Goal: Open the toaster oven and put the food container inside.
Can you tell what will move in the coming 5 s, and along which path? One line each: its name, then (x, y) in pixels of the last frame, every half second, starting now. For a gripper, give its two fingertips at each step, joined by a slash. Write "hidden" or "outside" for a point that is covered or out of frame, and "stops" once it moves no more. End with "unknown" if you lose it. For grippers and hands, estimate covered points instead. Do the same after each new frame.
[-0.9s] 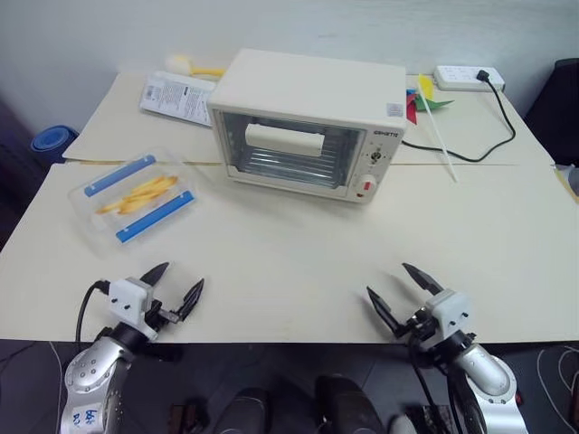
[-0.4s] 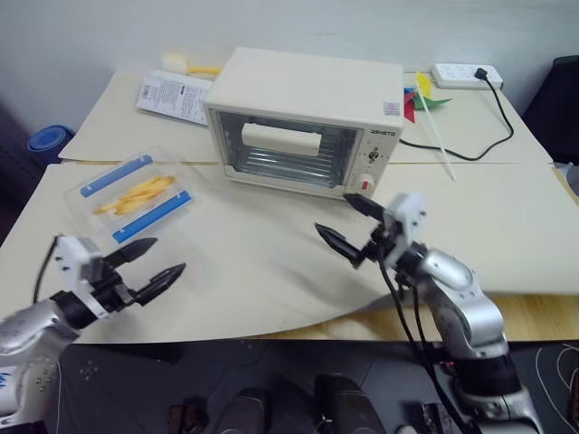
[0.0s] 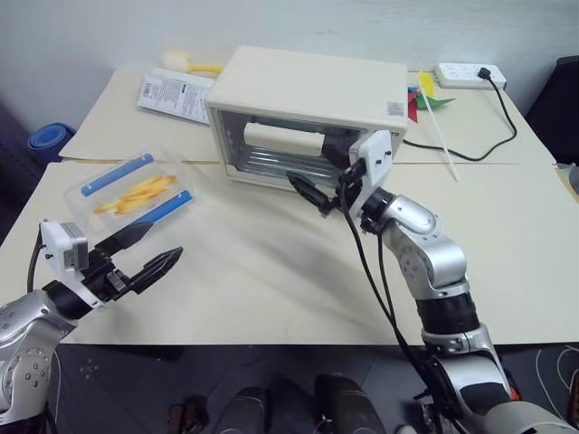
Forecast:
glass toaster oven door with white handle: (286, 153) (276, 172) (274, 198) (273, 218) stops
clear food container with blue clips and fries: (134, 199) (134, 199) (134, 199) (134, 199) (134, 199) (134, 199) (130, 201) (165, 195) (249, 199) (277, 200) (281, 195)
left gripper: (153, 222)/(183, 248) (143, 179)/(168, 193) (188, 197)/(198, 204) (218, 225)/(219, 228) (68, 278)/(103, 270) (64, 222)/(75, 224) (87, 215)/(89, 219) (110, 190)/(111, 195) (194, 188)/(195, 192) (226, 189)/(228, 193) (205, 220)/(206, 223)
right gripper: (286, 172)/(317, 143) (276, 222)/(303, 183) (306, 271)/(325, 230) (347, 274)/(369, 235) (330, 256)/(354, 210) (320, 271)/(337, 222) (318, 271)/(334, 224) (323, 269)/(340, 223) (331, 274)/(350, 230) (327, 275)/(344, 237) (306, 253)/(312, 243)

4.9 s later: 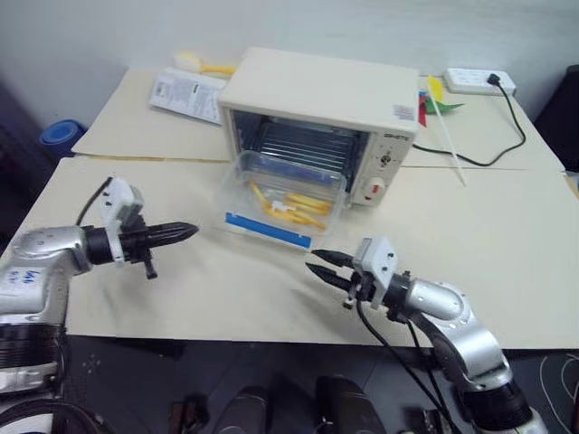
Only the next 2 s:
glass toaster oven door with white handle: (273, 220) (273, 220) (273, 218) (271, 208) (269, 186)
clear food container with blue clips and fries: (281, 201) (278, 172) (275, 153) stops
left gripper: (197, 227)/(198, 230) (235, 192)/(236, 195) (243, 174)/(247, 181) (183, 193)/(195, 218) (146, 203)/(165, 237)
right gripper: (305, 263)/(310, 251) (313, 213)/(317, 207) (316, 190)/(320, 186) (311, 212)/(314, 208) (314, 204)/(318, 201)

